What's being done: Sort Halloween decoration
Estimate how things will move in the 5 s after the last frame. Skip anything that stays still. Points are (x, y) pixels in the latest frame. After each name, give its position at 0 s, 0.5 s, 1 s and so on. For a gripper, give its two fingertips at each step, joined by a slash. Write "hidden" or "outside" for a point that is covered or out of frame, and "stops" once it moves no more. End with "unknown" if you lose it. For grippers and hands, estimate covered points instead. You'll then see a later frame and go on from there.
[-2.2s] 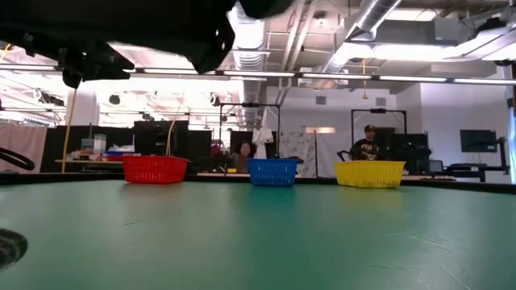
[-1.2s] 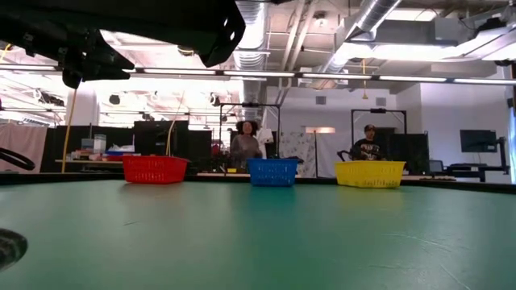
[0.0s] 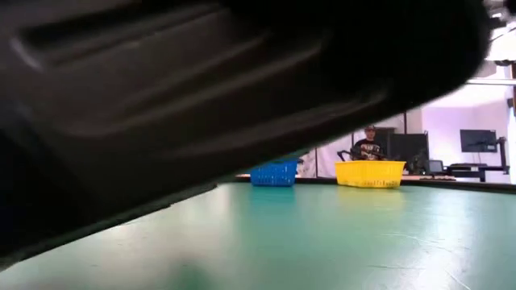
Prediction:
robot's right gripper: outside outside outside outside (87, 225)/(89, 224) (26, 91)/(40, 110) outside outside outside outside outside

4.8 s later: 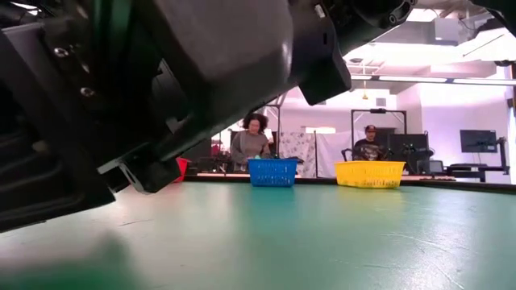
black Halloween decoration: hidden (185, 114) (247, 109) (283, 108) (281, 110) (281, 116) (276, 124) (271, 127) (269, 135) hidden hidden
robot's right gripper: outside (105, 162)/(108, 161) (261, 119)/(258, 121) (289, 102)/(291, 103) (276, 107)/(278, 108) (275, 120)/(278, 121) (272, 120)/(275, 121) (269, 119)/(271, 120) (264, 132)/(266, 133) (268, 137)/(272, 139) (268, 108)/(275, 114)

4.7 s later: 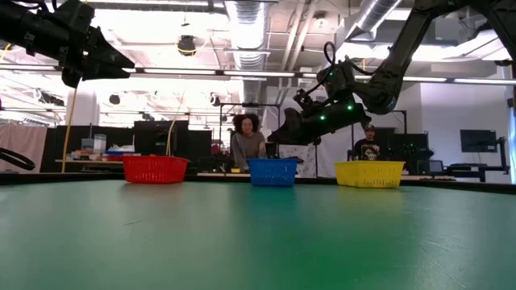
robot's left gripper: (129, 74)/(134, 67) (133, 64)/(137, 54) (137, 41)/(139, 29) (128, 4)/outside (127, 20)/(116, 3) (136, 49)/(126, 34) (136, 50)/(125, 36) (137, 66)/(129, 52) (135, 85)/(126, 74) stops
robot's right gripper: (268, 138)/(275, 141) (278, 66)/(284, 75) outside/(345, 15) outside/(389, 19) (420, 19)/(407, 37) (423, 41)/(409, 57) (420, 61)/(408, 73) stops

